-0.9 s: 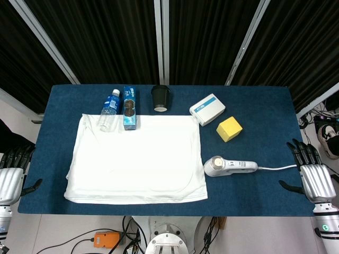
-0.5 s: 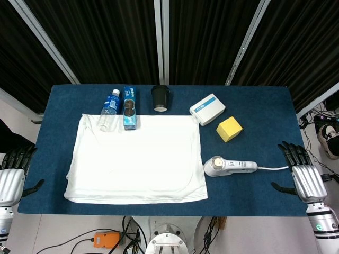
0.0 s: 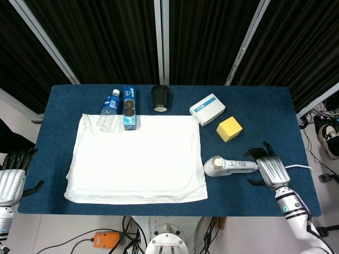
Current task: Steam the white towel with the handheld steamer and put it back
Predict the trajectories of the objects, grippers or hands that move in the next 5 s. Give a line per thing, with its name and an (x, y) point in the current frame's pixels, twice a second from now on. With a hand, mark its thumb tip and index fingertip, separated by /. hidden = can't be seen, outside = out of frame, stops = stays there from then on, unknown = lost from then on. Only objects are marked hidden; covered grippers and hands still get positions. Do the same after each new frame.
white handheld steamer: (229, 166) (229, 166) (229, 166) (229, 167) (230, 168) (229, 168) (225, 163) (212, 157) (197, 152) (186, 153) (177, 164)
left robot hand: (43, 181)/(38, 149) (43, 180)/(38, 149) (43, 180)/(38, 149) (42, 182)/(37, 150) (44, 181)/(39, 150) (45, 180)/(41, 149) (53, 175)/(53, 147) (82, 168)/(90, 147) (114, 172)/(125, 156) (121, 177)/(130, 162) (122, 178)/(131, 163)
right robot hand: (247, 180)/(244, 155) (242, 176)/(238, 157) (236, 176)/(233, 159) (237, 179)/(234, 160) (235, 183)/(234, 164) (234, 182)/(234, 164) (228, 174)/(228, 158) (216, 165)/(215, 151) (201, 159)/(199, 145) (189, 159)/(186, 146) (181, 169)/(177, 156)

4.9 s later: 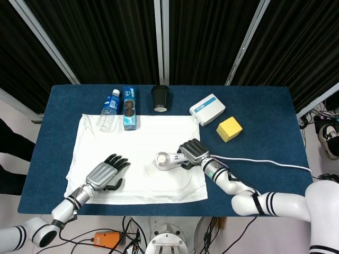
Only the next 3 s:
white handheld steamer: (178, 160) (175, 178) (183, 146) (180, 157) (186, 174) (212, 170) (230, 163)
left robot hand: (122, 178)/(130, 163) (123, 179)/(131, 164) (123, 179)/(132, 164) (123, 178)/(132, 163) (124, 178)/(133, 163) (113, 169)/(121, 152) (100, 161)/(106, 143)
right robot hand: (181, 166)/(178, 152) (181, 183)/(175, 170) (184, 152)/(183, 139) (182, 162)/(179, 149) (190, 180)/(186, 167) (214, 177)/(213, 164) (234, 174)/(233, 157)

